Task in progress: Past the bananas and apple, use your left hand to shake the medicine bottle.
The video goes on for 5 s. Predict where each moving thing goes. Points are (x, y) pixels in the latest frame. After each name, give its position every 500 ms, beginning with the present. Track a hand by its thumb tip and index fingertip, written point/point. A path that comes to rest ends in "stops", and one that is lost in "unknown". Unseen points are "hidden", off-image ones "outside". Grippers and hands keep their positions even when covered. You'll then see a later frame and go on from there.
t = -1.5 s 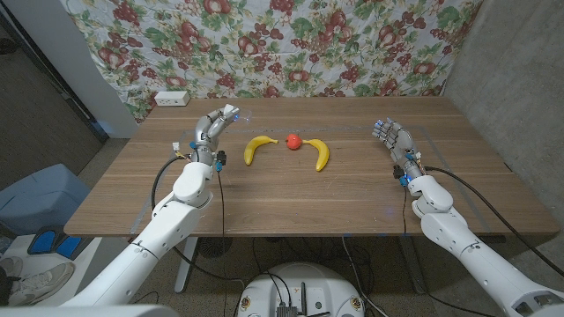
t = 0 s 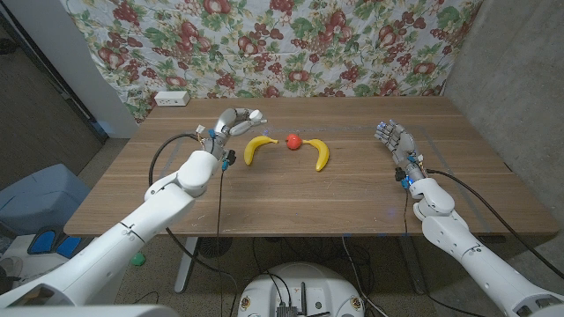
clear medicine bottle with white cap: (261, 123) (265, 128) (270, 132) (272, 136) (274, 141) (275, 146) (276, 150) (277, 154) stops
left robot hand: (266, 122)/(259, 115) (271, 126)/(263, 119) (275, 131)/(266, 122) (277, 136)/(270, 127) (279, 140)/(273, 131) (279, 145)/(275, 136) (280, 150)/(276, 140) (280, 154)/(276, 144) (280, 157)/(277, 147) stops

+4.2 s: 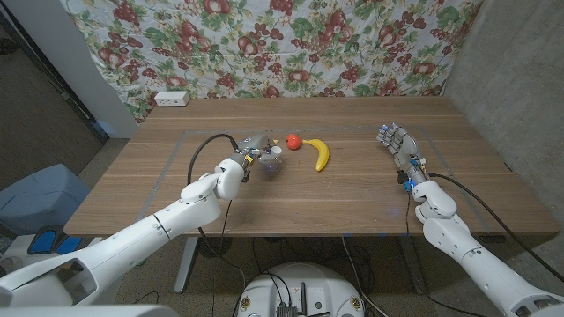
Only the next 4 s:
left robot hand: (280, 158)/(277, 148) (280, 159)/(277, 148) (280, 159)/(277, 147) (279, 156)/(277, 144) (282, 149)/(275, 133) (283, 140)/(273, 122) (280, 126)/(271, 111) (272, 114)/(263, 102) (260, 106)/(256, 99)

